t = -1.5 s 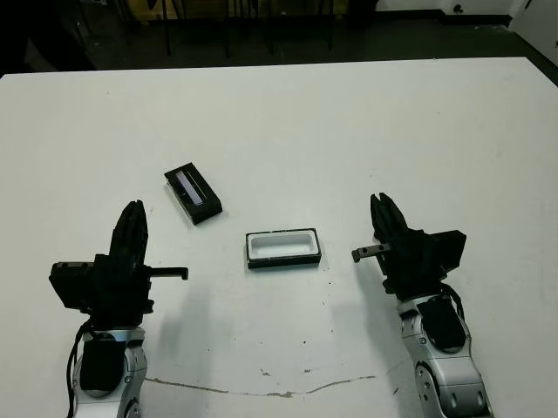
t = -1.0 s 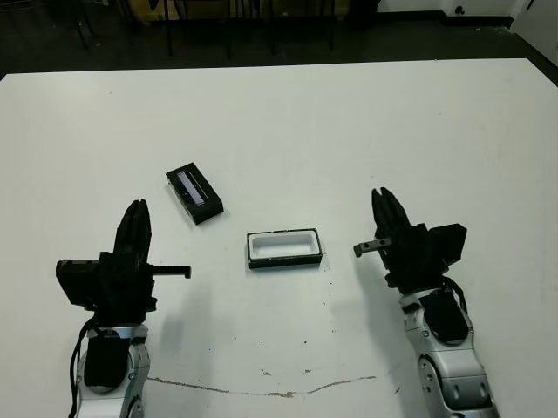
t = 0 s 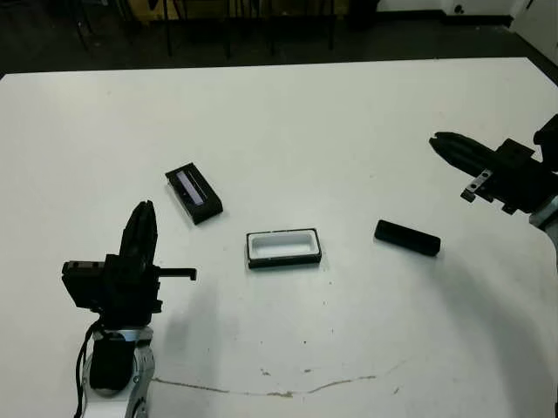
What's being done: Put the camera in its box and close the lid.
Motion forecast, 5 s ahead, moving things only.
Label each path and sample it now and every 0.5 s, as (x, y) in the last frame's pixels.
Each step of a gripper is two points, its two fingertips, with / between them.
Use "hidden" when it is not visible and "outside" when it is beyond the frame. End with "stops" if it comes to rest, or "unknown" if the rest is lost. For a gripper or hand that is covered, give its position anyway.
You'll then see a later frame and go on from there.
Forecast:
slim black camera: (407, 238) (407, 238) (407, 238) (407, 238) (407, 238) (407, 238) (407, 238) (409, 234) (406, 238) (410, 229) (375, 220)
right gripper: (429, 140)/(436, 132) (421, 172)/(431, 149) (412, 203)/(426, 167) (403, 229)/(420, 186) (396, 243)/(416, 202) (396, 251)/(417, 209) (402, 255)/(423, 213) (401, 246)/(418, 216) (403, 248)/(413, 229) (406, 239)/(416, 222) (375, 231)/(381, 212)

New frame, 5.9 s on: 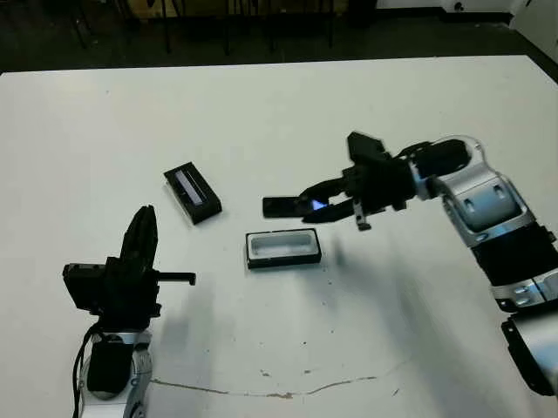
slim black camera: (296, 206) (293, 222) (290, 237) (290, 240) (291, 241) (285, 243) stops
left gripper: (145, 206)/(151, 206) (146, 207)/(152, 206) (146, 207)/(153, 206) (147, 208)/(153, 207) (147, 209)/(153, 208) (149, 210)/(156, 209) (150, 210)/(156, 209) (149, 210)/(155, 209) (148, 210)/(155, 209) (148, 208)/(154, 207) (146, 176)/(155, 180)
right gripper: (302, 220)/(299, 196) (300, 234)/(296, 210) (298, 248)/(294, 225) (298, 252)/(293, 228) (299, 252)/(294, 229) (292, 254)/(288, 231) (288, 254)/(283, 232) (289, 259)/(282, 233) (297, 266)/(288, 217) (299, 243)/(307, 180) (303, 226)/(312, 180)

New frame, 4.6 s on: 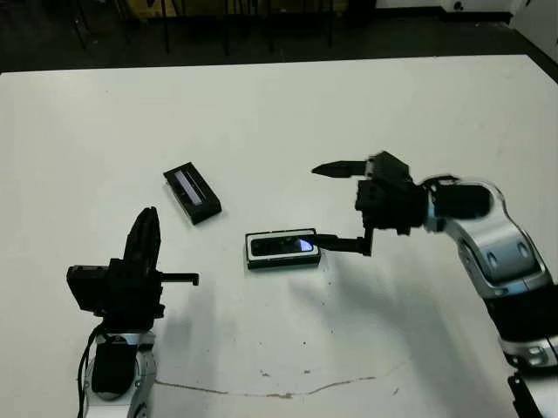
black box lid with purple stripe: (194, 193) (194, 193) (194, 193) (194, 193) (194, 193) (194, 193) (194, 193) (194, 193) (190, 193) (184, 193) (179, 192)
left gripper: (147, 207)/(153, 206) (145, 168)/(155, 173) (143, 128)/(157, 140) (165, 131)/(175, 144) (204, 161)/(203, 174) (212, 172)/(209, 184) (212, 178)/(209, 189) (213, 184)/(209, 194) (204, 198)/(201, 206) (192, 211)/(188, 219) (175, 212)/(174, 218)
right gripper: (299, 237)/(311, 172) (304, 223)/(313, 182) (309, 210)/(314, 193) (309, 207)/(313, 199) (305, 211)/(309, 203) (304, 213)/(308, 205) (303, 215)/(308, 207) stops

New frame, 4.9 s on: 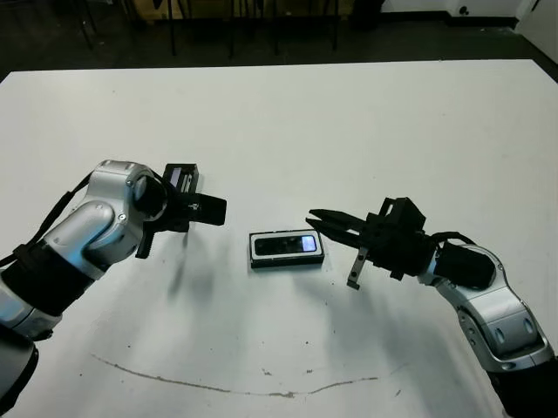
left gripper: (177, 218)/(174, 224) (167, 188)/(172, 193) (158, 159)/(169, 163) (160, 165)/(201, 166) (154, 164)/(199, 163) (147, 165)/(199, 162) (144, 175)/(204, 172) (146, 178)/(204, 181) (148, 187)/(204, 190) (150, 195)/(204, 200) (152, 201)/(204, 206)

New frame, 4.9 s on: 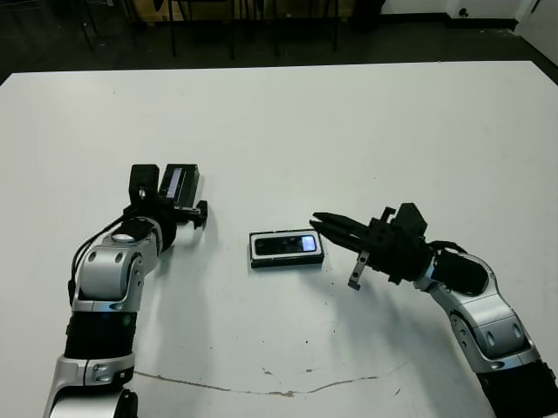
black box lid with purple stripe: (177, 192) (180, 186) (183, 179) (188, 171) (209, 188) (229, 205) (245, 219) (255, 228) (263, 231) (273, 234) (278, 235)
left gripper: (152, 202)/(204, 207) (155, 196)/(203, 201) (157, 190)/(202, 195) (160, 179)/(202, 192) (182, 191)/(215, 210) (203, 203)/(229, 228) (221, 217)/(241, 240) (232, 222)/(247, 247) (240, 221)/(254, 253) (251, 220)/(262, 256) (255, 219)/(265, 258)
right gripper: (310, 221)/(313, 213) (311, 221)/(314, 213) (312, 221)/(315, 213) (320, 215)/(323, 207) (348, 197)/(353, 191) (371, 184)/(376, 178) (371, 184)/(376, 179) (371, 182)/(376, 177) (371, 182)/(376, 176) (370, 184)/(375, 178) (370, 186)/(375, 181)

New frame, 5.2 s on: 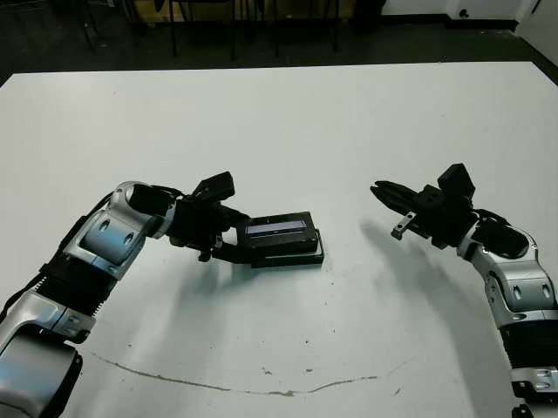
black box lid with purple stripe: (276, 235) (264, 235) (269, 241) (271, 243) (284, 243) (293, 244) (293, 245) (287, 246) stops
left gripper: (254, 219)/(264, 259) (242, 224)/(254, 259) (247, 231)/(255, 267) (247, 232)/(256, 271) (260, 229)/(270, 269) (269, 227)/(278, 267) (270, 227)/(276, 267) (268, 227)/(269, 281) (215, 230)/(218, 288) (167, 161)/(204, 193) (255, 182)/(278, 193)
right gripper: (370, 187)/(375, 182) (370, 191)/(375, 185) (369, 192)/(374, 186) (369, 193)/(374, 188) (367, 191)/(372, 186) (366, 190)/(371, 185) (365, 190)/(369, 185) (362, 191)/(367, 185) (359, 195)/(364, 189) (364, 192)/(368, 186) (374, 187)/(379, 181)

